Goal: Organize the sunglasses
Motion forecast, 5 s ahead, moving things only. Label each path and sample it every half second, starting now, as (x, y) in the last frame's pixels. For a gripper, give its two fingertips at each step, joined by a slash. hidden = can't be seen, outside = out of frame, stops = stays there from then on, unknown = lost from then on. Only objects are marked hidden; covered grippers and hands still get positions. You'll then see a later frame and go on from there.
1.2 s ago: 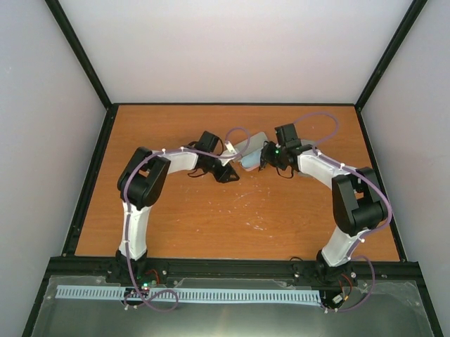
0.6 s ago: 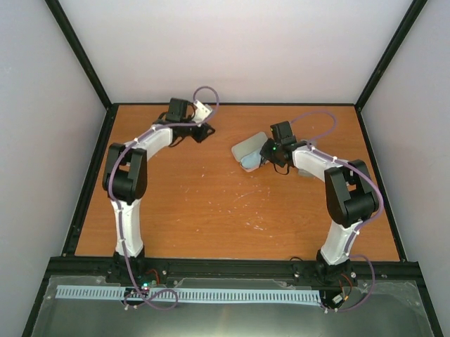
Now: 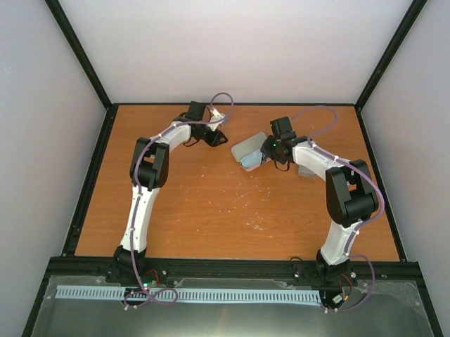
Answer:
pink glasses case: (251, 151) (252, 152) (253, 154) (253, 154) (253, 154) (255, 155) (261, 158) (266, 160) stops
black sunglasses: (265, 151) (263, 152) (261, 152) (260, 153) (261, 154) (262, 157) (266, 161) (270, 163) (273, 164) stops
light blue cloth: (253, 158) (256, 159) (258, 160) (259, 161) (259, 161) (261, 162) (267, 163) (272, 164) stops
robot's left gripper: (224, 138)/(227, 141) (236, 150)/(240, 153) (236, 155)/(239, 158) (236, 156)/(239, 159) (235, 157)/(239, 160) (235, 157)/(239, 160) (236, 158)/(240, 161) (237, 159)/(241, 162) (237, 159)/(241, 162) (242, 161)/(245, 165) (244, 163)/(247, 166)
robot's right gripper: (268, 151)/(269, 151) (270, 151)/(270, 151) (265, 154)/(266, 154) (260, 153)/(261, 154) (263, 154)/(263, 154) (264, 159)/(265, 159) (264, 162)/(274, 166) (273, 162)/(282, 165) (282, 162)/(285, 163) (276, 157)/(277, 157) (274, 162)/(278, 164)

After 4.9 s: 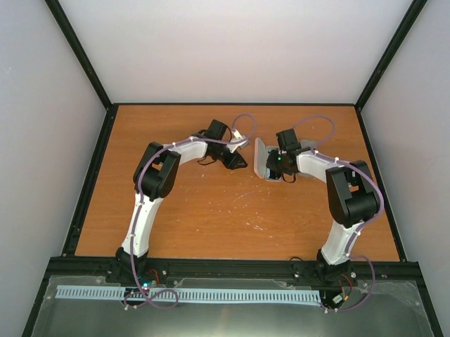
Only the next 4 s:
robot's left gripper: (244, 163)/(247, 166) (244, 162)/(247, 165) (248, 159)/(252, 163) (254, 157)/(257, 161) (256, 160)/(259, 164) (260, 160)/(263, 165) (258, 158)/(263, 166) (215, 119)/(231, 133) (190, 141)/(207, 153)
robot's right gripper: (272, 164)/(274, 165) (289, 158)/(291, 159) (286, 163)/(286, 164) (282, 165)/(282, 165) (279, 164)/(280, 164) (278, 164)/(279, 164) (279, 165)/(281, 167) (300, 147)/(312, 151) (312, 157)/(326, 163)

